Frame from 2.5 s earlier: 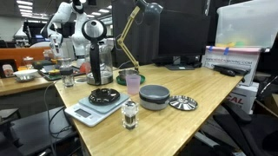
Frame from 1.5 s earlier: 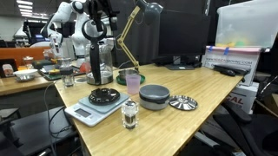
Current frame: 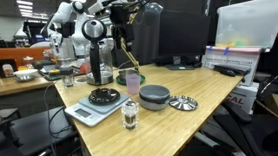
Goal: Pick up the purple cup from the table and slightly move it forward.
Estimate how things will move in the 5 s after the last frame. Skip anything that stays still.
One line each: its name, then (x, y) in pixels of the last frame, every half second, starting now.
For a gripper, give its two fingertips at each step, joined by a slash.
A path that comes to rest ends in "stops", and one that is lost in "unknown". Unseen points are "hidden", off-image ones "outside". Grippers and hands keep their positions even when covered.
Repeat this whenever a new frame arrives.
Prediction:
purple plastic cup: (133, 84) (133, 84) (133, 84) (133, 84) (133, 84) (133, 84) (133, 84) (134, 84) (136, 83) (138, 82) (138, 80)
gripper: (129, 52)/(120, 50) (135, 61)/(127, 59) (135, 61)/(127, 59) (133, 64)/(126, 61) (134, 68)/(127, 66) (133, 71)/(125, 69) (133, 75)/(126, 72) (135, 81)/(129, 78) (136, 83)/(133, 81) (136, 82)/(136, 82) (139, 75)/(138, 75)

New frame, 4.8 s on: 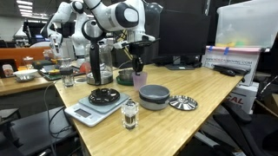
purple plastic cup: (139, 81) (136, 78) (135, 75) (134, 75) (133, 74) (132, 74) (132, 75) (127, 76) (123, 73) (122, 73) (117, 76)
gripper: (138, 79)/(138, 78) (137, 75)/(137, 75) (135, 72)/(135, 72) (135, 72)/(135, 72) (136, 72)/(136, 72) (136, 72)/(136, 72) (136, 73)/(136, 73) (131, 75)/(131, 75) (128, 72)/(129, 71) (127, 72)/(128, 72) (120, 74)/(121, 73)

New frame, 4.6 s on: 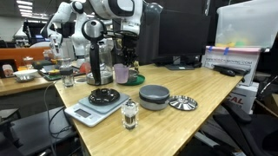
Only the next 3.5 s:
purple plastic cup: (121, 73) (116, 76) (114, 78) (114, 81) stops
gripper: (126, 72)/(127, 72) (120, 75)/(120, 74) (119, 78)/(119, 78) (119, 79)/(120, 79) (119, 79)/(120, 79) (116, 79)/(123, 79) (119, 69)/(130, 68) (122, 60)/(134, 59)

